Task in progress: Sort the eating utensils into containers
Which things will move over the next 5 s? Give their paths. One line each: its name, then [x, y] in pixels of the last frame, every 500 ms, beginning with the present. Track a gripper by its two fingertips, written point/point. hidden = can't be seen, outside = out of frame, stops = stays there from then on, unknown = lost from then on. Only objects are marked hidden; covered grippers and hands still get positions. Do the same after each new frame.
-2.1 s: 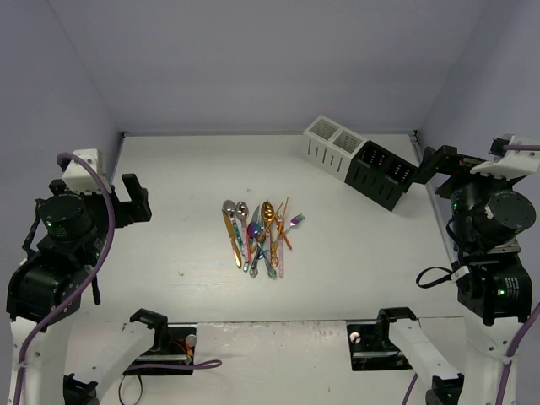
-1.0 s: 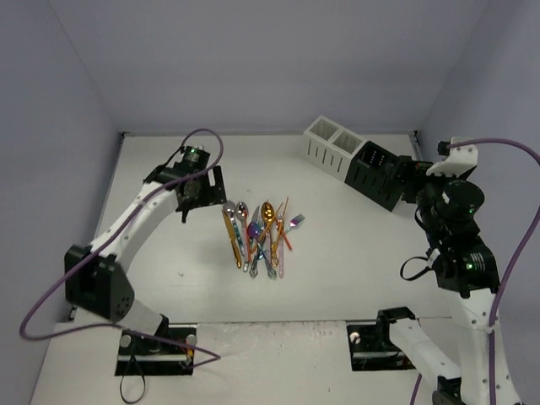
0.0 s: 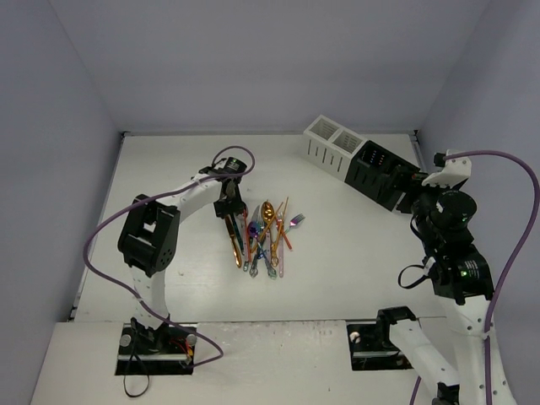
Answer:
teal-handled silver spoon: [235, 225] [235, 223] [237, 216] [230, 189] [246, 174] [271, 178] [271, 180] [286, 175] [302, 147] [318, 120] [325, 113]
robot's left gripper: [229, 217]/[236, 215] [233, 218]/[236, 217] [235, 207]/[236, 207] [229, 181]/[231, 181] [253, 153]/[255, 154] [279, 171]/[281, 172] [282, 172]/[283, 174] [267, 168]/[283, 184] [218, 194]/[244, 201] [205, 226]/[231, 229] [203, 229]/[229, 232]
robot's right gripper: [382, 175]/[418, 179] [382, 178]/[417, 182] [379, 180]/[414, 183] [364, 177]/[398, 175] [320, 149]/[343, 146] [283, 155]/[302, 152] [285, 157]/[290, 157] [287, 155]/[287, 155] [316, 106]/[316, 106] [320, 96]/[320, 96] [320, 98]/[320, 98]

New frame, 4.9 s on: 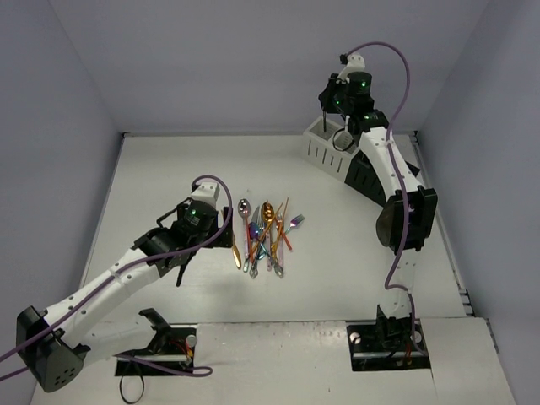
teal-handled silver spoon: [325, 111] [326, 122] [318, 135] stops
pink-handled silver spoon: [246, 227] [246, 227] [246, 227] [246, 227] [246, 227] [245, 227] [243, 227] [240, 222] [234, 210] [231, 196] [259, 169]
robot's left gripper: [203, 229]/[229, 231] [203, 233]/[229, 235] [208, 236]/[234, 237] [218, 232]/[244, 232] [233, 234]/[245, 234] [236, 238]/[247, 238] [236, 239]/[245, 239] [239, 233]/[246, 233] [237, 225]/[238, 225] [230, 192]/[232, 193] [263, 173]/[264, 174]
robot's right gripper: [320, 96]/[320, 96] [323, 112]/[323, 112] [315, 116]/[332, 118] [336, 108]/[361, 111] [354, 170]/[380, 172] [357, 180]/[383, 183] [357, 183]/[383, 185] [357, 185]/[383, 188] [357, 185]/[384, 188] [347, 180]/[373, 181] [299, 165]/[322, 159]

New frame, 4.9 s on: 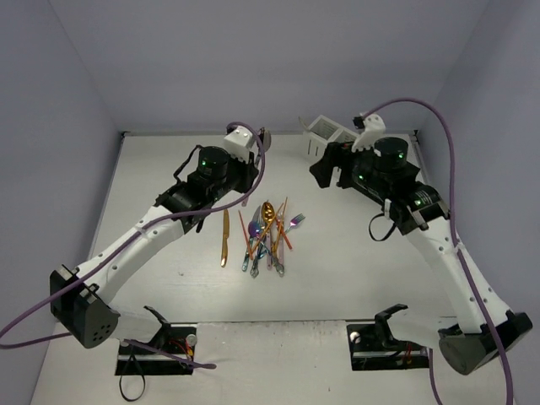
pink-handled silver spoon: [256, 166] [270, 176] [273, 178] [296, 160] [329, 113] [333, 111] [330, 122] stops
robot's left gripper: [255, 170]/[256, 171] [273, 181]/[274, 182] [274, 183]/[275, 184] [247, 182]/[271, 193] [204, 223]/[229, 225] [204, 225]/[229, 227] [207, 228]/[232, 229] [214, 233]/[238, 233] [242, 240]/[259, 238] [264, 247]/[272, 245] [264, 248]/[266, 248]
robot's right gripper: [312, 167]/[336, 163] [280, 161]/[300, 155] [282, 156]/[283, 155] [304, 137]/[305, 137] [341, 85]/[342, 84] [336, 98]/[337, 97] [328, 113]/[330, 113] [324, 115]/[345, 110] [359, 120]/[392, 119] [366, 166]/[398, 168] [364, 175]/[395, 176]

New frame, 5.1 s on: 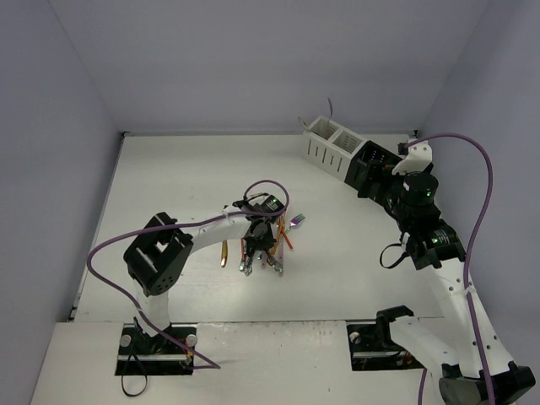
iridescent spoon: [264, 248] [262, 245] [258, 245] [254, 245] [254, 245] [253, 245] [252, 245] [246, 241] [238, 235] [237, 210] [245, 202]
teal-handled knife: [249, 238] [245, 238] [242, 237] stops
ornate silver fork: [254, 245] [250, 244] [247, 242] [245, 241] stops
orange chopstick: [241, 236] [236, 237] [233, 237] stops
robot's left gripper: [263, 248]/[265, 248] [258, 247]/[261, 246] [249, 244]/[254, 243] [245, 241]/[249, 240] [248, 240]/[251, 238] [249, 242]/[252, 240] [251, 241]/[251, 241] [245, 242]/[245, 242] [236, 229]/[236, 229] [237, 206]/[237, 206] [251, 196]/[251, 196]
robot's right gripper: [363, 175]/[395, 176] [361, 177]/[392, 178] [360, 181]/[390, 182] [359, 182]/[389, 183] [359, 184]/[390, 184] [360, 187]/[391, 188] [359, 189]/[390, 189] [358, 189]/[389, 189] [341, 185]/[369, 181] [289, 172]/[311, 169] [258, 171]/[277, 172]

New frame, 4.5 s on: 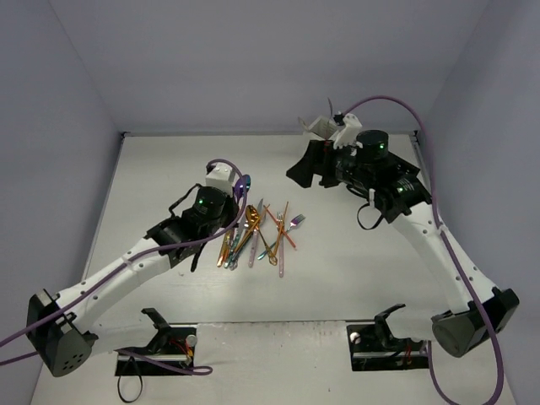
iridescent spoon: [237, 210] [245, 202] [252, 194] [284, 149] [316, 104] [321, 102] [320, 112] [319, 121] stops
robot's left gripper: [237, 206]/[237, 206] [251, 196]/[251, 196] [256, 194]/[256, 194] [243, 187]/[264, 197] [217, 212]/[243, 216] [216, 227]/[242, 230] [217, 232]/[243, 232] [223, 233]/[246, 233] [231, 207]/[247, 210] [243, 212]/[251, 215] [250, 214]/[252, 215]
robot's right gripper: [289, 172]/[311, 169] [258, 171]/[277, 172] [259, 174]/[260, 174] [268, 161]/[268, 161] [314, 84]/[314, 84] [315, 100]/[315, 100] [309, 118]/[318, 117] [329, 117]/[349, 115] [337, 169]/[356, 166] [338, 184]/[358, 180] [338, 190]/[358, 186]

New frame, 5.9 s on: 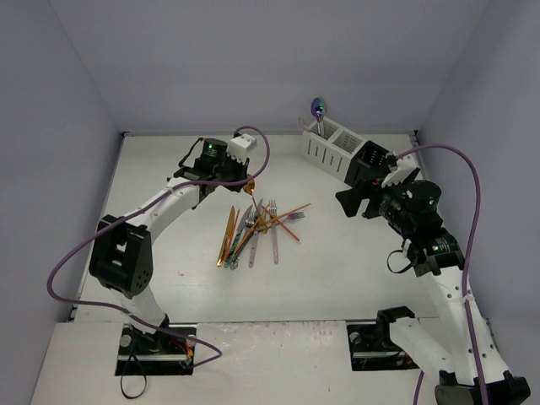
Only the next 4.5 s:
gold spoon: [256, 203] [254, 187] [265, 185] [272, 188] [286, 170] [301, 147] [316, 125] [325, 117] [325, 120] hidden
robot's left gripper: [246, 181]/[246, 181] [242, 163]/[242, 163] [250, 161]/[250, 161] [257, 163]/[257, 163] [260, 169]/[260, 169] [249, 159]/[260, 172] [190, 183]/[219, 190] [184, 214]/[213, 217] [187, 219]/[215, 222] [188, 221]/[215, 225]
robot's right gripper: [339, 193]/[359, 189] [333, 191]/[353, 187] [291, 181]/[306, 169] [265, 176]/[277, 164] [262, 174]/[264, 171] [266, 170]/[266, 170] [321, 105]/[321, 105] [334, 92]/[334, 92] [333, 86]/[333, 86] [323, 109]/[325, 108]

